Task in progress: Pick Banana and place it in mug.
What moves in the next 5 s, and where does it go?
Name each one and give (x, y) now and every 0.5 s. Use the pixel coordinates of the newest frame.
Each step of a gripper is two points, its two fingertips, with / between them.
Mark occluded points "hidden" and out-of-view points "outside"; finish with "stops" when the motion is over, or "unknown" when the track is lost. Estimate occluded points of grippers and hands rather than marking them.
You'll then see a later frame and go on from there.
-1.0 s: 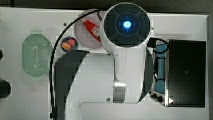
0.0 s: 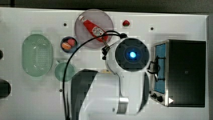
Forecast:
peeled yellow banana: (108, 73) (108, 73) (108, 73) (108, 73) hidden hidden (115, 74) hidden (65, 74) (63, 75) (72, 73)
gripper: (120, 72)/(108, 56) (117, 76)/(108, 63) (118, 75)/(109, 63) (114, 80)/(106, 70) (112, 75)/(108, 70) (115, 76)/(112, 71) (122, 74)/(118, 68) (94, 74)/(89, 68) (62, 82)/(57, 77) (55, 85)/(51, 79) (65, 81)/(62, 73)

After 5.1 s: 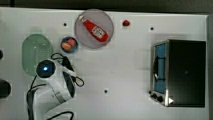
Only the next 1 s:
peeled yellow banana: (74, 73) (69, 70) hidden
gripper: (67, 81)/(63, 72) (64, 82)/(57, 68) (66, 78)/(58, 63)

